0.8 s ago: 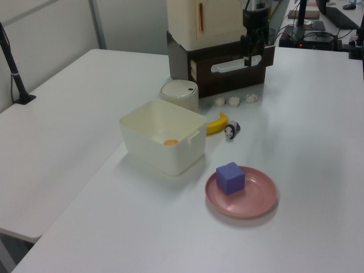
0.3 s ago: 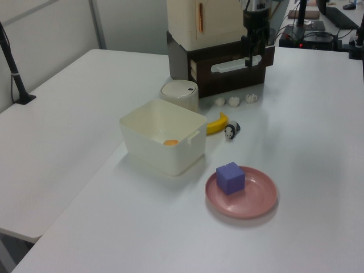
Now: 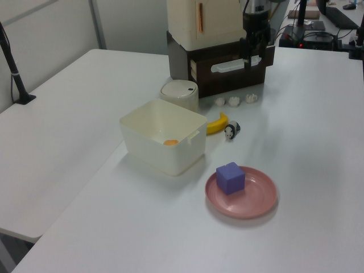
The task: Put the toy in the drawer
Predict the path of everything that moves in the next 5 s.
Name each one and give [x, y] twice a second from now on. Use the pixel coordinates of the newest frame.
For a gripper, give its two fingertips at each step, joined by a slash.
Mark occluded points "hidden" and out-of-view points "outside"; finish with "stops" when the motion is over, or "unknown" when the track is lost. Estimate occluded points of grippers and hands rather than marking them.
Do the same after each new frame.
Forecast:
black and white panda toy: [232, 130] [232, 130] [232, 130] [232, 130] [230, 129] [229, 119] [232, 87] [239, 53] [243, 46] hidden hidden
yellow banana: [216, 125] [216, 125] [216, 125] [216, 125] [211, 122] [206, 120] [202, 119] stops
gripper: [262, 58]/[248, 68] [262, 75]/[241, 83] [249, 106]/[225, 109] [243, 115]/[219, 116] [237, 128]/[222, 129] [233, 126]/[223, 127] [236, 87]/[227, 89] [244, 51]/[237, 53] [248, 42]/[240, 43] [253, 42]/[236, 44] [252, 43]/[234, 46]

